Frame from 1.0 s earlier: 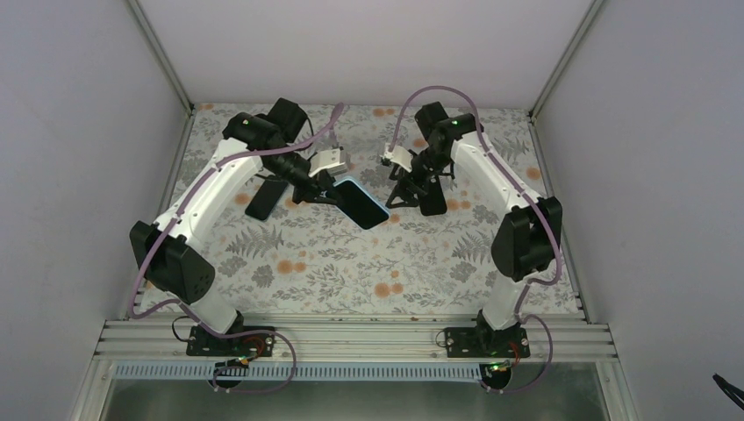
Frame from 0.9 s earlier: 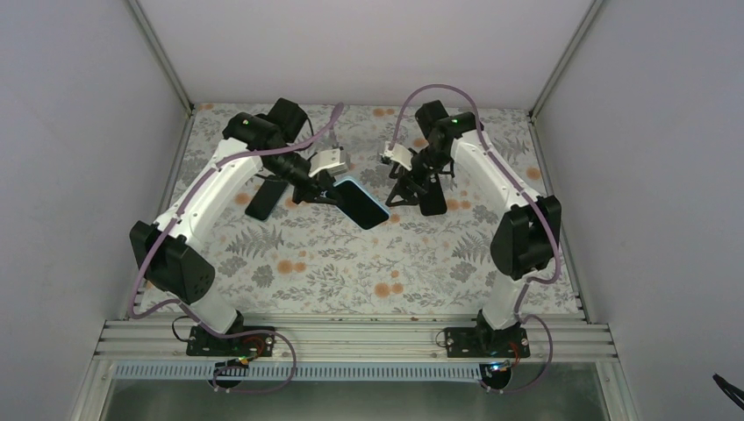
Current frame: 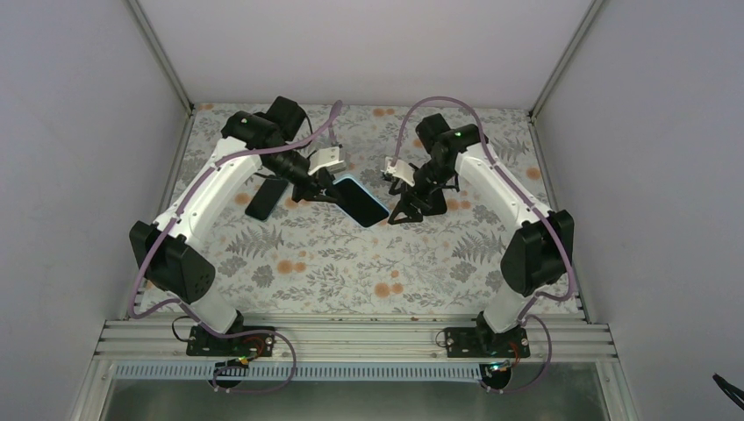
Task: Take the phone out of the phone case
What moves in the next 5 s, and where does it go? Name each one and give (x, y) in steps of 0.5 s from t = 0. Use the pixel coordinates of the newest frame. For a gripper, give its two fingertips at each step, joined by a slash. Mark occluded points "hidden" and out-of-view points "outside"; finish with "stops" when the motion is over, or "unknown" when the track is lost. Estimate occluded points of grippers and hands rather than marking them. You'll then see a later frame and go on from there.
blue phone: (360, 201) (359, 199) (360, 201) (360, 201) (360, 201) (359, 200) (359, 196) (362, 191) (364, 186) (362, 180) (359, 174)
light blue phone case: (360, 201) (359, 199) (360, 201) (360, 201) (360, 201) (359, 200) (359, 195) (362, 189) (365, 184) (363, 178) (361, 172)
robot's left gripper: (342, 197)/(342, 200) (341, 196)/(341, 198) (342, 197)/(342, 200) (343, 197)/(343, 200) (343, 197)/(343, 200) (342, 196)/(342, 199) (342, 195)/(342, 198) (344, 192)/(344, 195) (346, 181)/(346, 184) (346, 173)/(346, 177) (355, 151)/(356, 175)
robot's right gripper: (390, 222)/(391, 194) (387, 217)/(389, 190) (389, 220)/(391, 192) (388, 222)/(389, 192) (389, 220)/(389, 192) (389, 219)/(390, 191) (388, 211)/(391, 184) (384, 202)/(389, 176) (371, 201)/(371, 172) (360, 178)/(361, 158) (344, 180)/(344, 179)

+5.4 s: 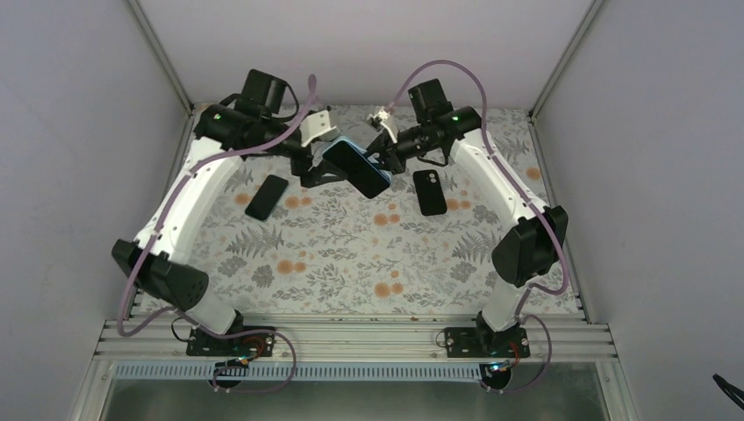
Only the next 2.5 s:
blue phone: (356, 169) (360, 183) (364, 197) (369, 211) stops
light blue phone case: (358, 166) (377, 190) (396, 213) (415, 237) (420, 251) (420, 253)
robot's left gripper: (339, 140)/(345, 177) (326, 104)/(352, 142) (324, 117)/(348, 148) (318, 144)/(337, 173) (308, 144)/(328, 172) (210, 119)/(245, 134)
robot's right gripper: (360, 162)/(360, 161) (385, 102)/(386, 101) (400, 119)/(402, 118) (416, 227)/(417, 226) (443, 199)/(470, 184) (520, 144)/(560, 144)

